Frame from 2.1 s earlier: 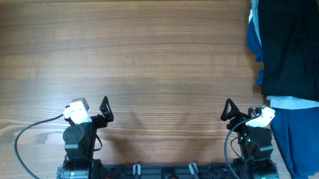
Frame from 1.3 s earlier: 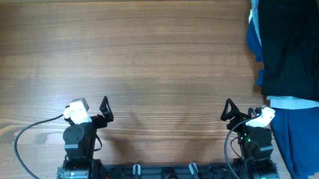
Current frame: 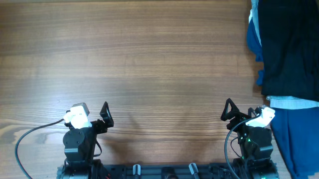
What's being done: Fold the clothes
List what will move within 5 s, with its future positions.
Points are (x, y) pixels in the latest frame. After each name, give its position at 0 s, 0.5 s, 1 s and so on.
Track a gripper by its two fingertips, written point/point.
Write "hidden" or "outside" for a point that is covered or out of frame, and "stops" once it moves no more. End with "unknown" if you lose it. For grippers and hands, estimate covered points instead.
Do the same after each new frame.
robot's right gripper: (229, 100)/(249, 108) (229, 100)/(249, 108) (229, 100)/(249, 108) (229, 100)/(249, 108) (229, 100)/(249, 108) (229, 100)/(249, 108) (232, 101)/(260, 104) (235, 94)/(264, 97) (220, 68)/(247, 69) (218, 69)/(244, 72) (247, 55)/(273, 63)

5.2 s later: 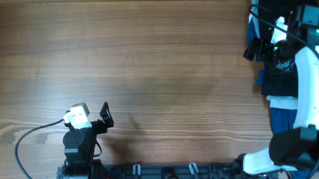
robot's right gripper: (245, 55)/(270, 62) (244, 52)/(270, 58) (245, 42)/(269, 47) (250, 43)/(275, 49) (277, 29)/(302, 39) (260, 38)/(282, 46) (265, 29)/(289, 34) (260, 37)/(284, 41) (257, 60)/(277, 68) (272, 62)/(289, 74) (267, 67)/(279, 76)

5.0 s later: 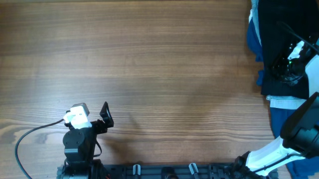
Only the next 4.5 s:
black garment: (291, 49) (290, 49) (290, 48) (290, 48) (289, 48) (289, 48) (288, 48) (288, 47) (287, 47) (282, 44)
robot's right gripper: (267, 67)/(279, 76) (265, 66)/(280, 76) (268, 75)/(270, 76) (268, 75)/(269, 75) (271, 48)/(271, 48) (244, 46)/(268, 56) (260, 60)/(280, 73) (261, 61)/(272, 68) (260, 70)/(260, 70) (254, 50)/(254, 50)

